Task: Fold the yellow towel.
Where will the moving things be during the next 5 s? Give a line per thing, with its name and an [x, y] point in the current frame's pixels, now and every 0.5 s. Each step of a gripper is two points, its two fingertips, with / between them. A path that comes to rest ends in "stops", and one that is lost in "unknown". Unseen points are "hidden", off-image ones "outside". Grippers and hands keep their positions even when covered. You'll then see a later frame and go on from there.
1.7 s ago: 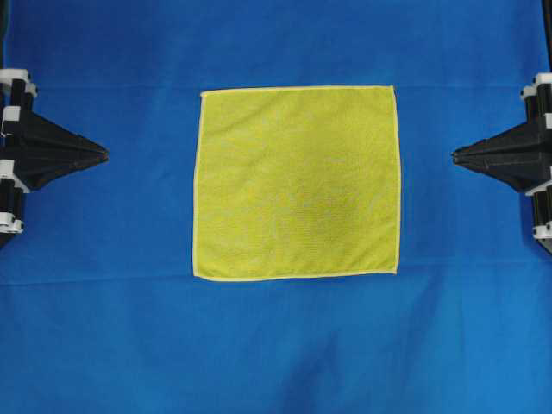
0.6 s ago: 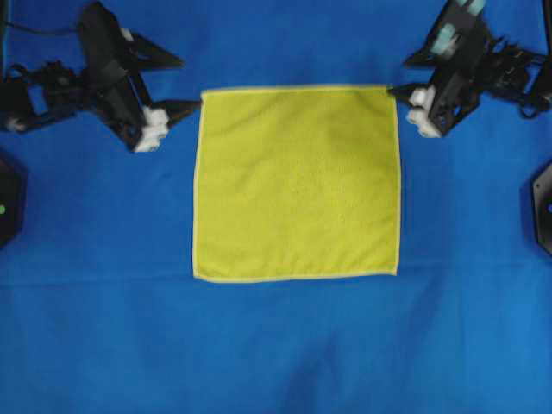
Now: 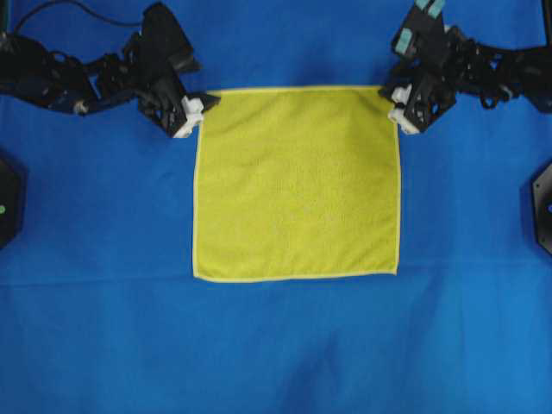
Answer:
yellow towel: [297, 183] [297, 182] [296, 188] [296, 199] [295, 210] [295, 218] [295, 219] [295, 219] [295, 219] [295, 219] [296, 211]
robot's left gripper: [207, 55]/[229, 94] [210, 81]/[214, 87] [213, 59]/[216, 66] [207, 74]/[210, 81] [211, 165]/[212, 174] [210, 233]/[210, 242] [214, 244]/[212, 259] [215, 233]/[211, 267] [219, 165]/[220, 197] [218, 152]/[222, 181] [214, 154]/[219, 182]
robot's right gripper: [374, 98]/[395, 63] [381, 88]/[389, 75] [388, 78]/[397, 65] [390, 83]/[398, 69] [390, 161]/[396, 147] [388, 216]/[392, 200] [385, 231]/[388, 215] [385, 256]/[389, 212] [388, 187]/[401, 144] [382, 185]/[397, 146] [382, 185]/[396, 149]

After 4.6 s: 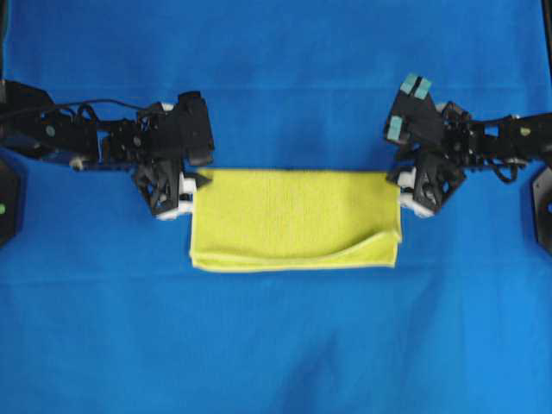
yellow towel: [295, 219] [297, 209] [298, 198] [301, 185] [312, 163] [323, 141] [321, 136] [375, 146] [360, 157] [334, 164] [312, 170]
robot's left gripper: [218, 152]/[222, 181] [213, 161]/[216, 181] [211, 173]/[212, 180] [213, 163]/[214, 170] [213, 165]/[213, 173] [267, 239]/[265, 248] [328, 257]/[326, 267] [390, 263]/[388, 273] [363, 262]/[361, 270] [300, 262]/[299, 270] [306, 259]/[305, 272]
robot's right gripper: [382, 187]/[397, 148] [384, 181]/[394, 154] [385, 176]/[391, 162] [398, 147]/[405, 132] [402, 129]/[408, 113] [363, 45]/[371, 29] [322, 15]/outside [375, 19]/[385, 3] [349, 38]/[358, 23] [289, 54]/[295, 38] [286, 59]/[291, 42]

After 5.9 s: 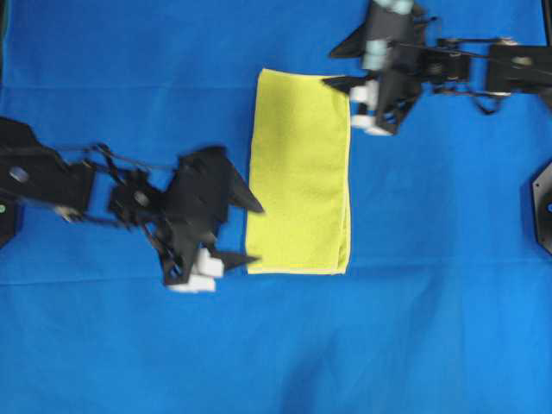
yellow towel: [299, 173] [299, 173] [299, 173] [299, 173] [299, 173] [299, 171] [299, 167] [299, 171] [300, 180] [301, 188] [302, 197]
robot's left gripper: [276, 211]/[269, 268] [199, 119]/[200, 180] [162, 109]/[164, 169] [198, 81]/[208, 136] [252, 51]/[269, 95] [263, 42]/[282, 81] [268, 62]/[272, 69] [270, 50]/[273, 58] [268, 46]/[272, 54] [272, 145]/[273, 154] [264, 232]/[263, 241]
robot's right gripper: [318, 88]/[331, 40] [392, 90]/[410, 39] [410, 106]/[426, 58] [385, 81]/[407, 41] [337, 83]/[356, 48] [328, 89]/[347, 56] [332, 85]/[339, 71] [342, 67]/[350, 53] [343, 64]/[351, 50] [349, 137]/[356, 121] [346, 208]/[351, 192]

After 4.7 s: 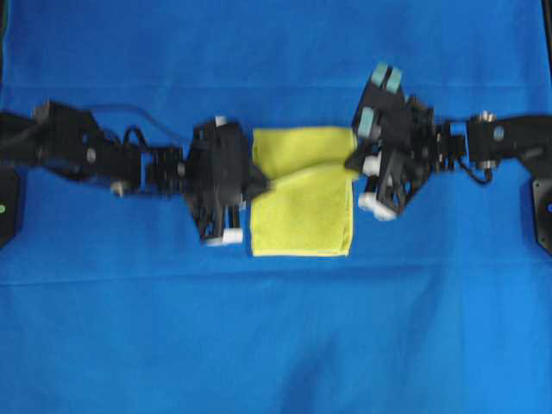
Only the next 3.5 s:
yellow towel: [302, 191] [303, 201] stops
robot's left gripper: [271, 194]/[271, 203] [261, 241]/[260, 250] [262, 241]/[260, 253] [263, 230]/[258, 268] [230, 209]/[222, 252] [131, 163]/[124, 211] [80, 164]/[72, 209] [80, 164]/[72, 209]
robot's right gripper: [349, 173]/[355, 157] [343, 220]/[349, 204] [340, 224]/[346, 208] [332, 245]/[344, 202] [357, 219]/[366, 166] [430, 191]/[435, 133] [461, 182]/[465, 130] [461, 182]/[465, 130]

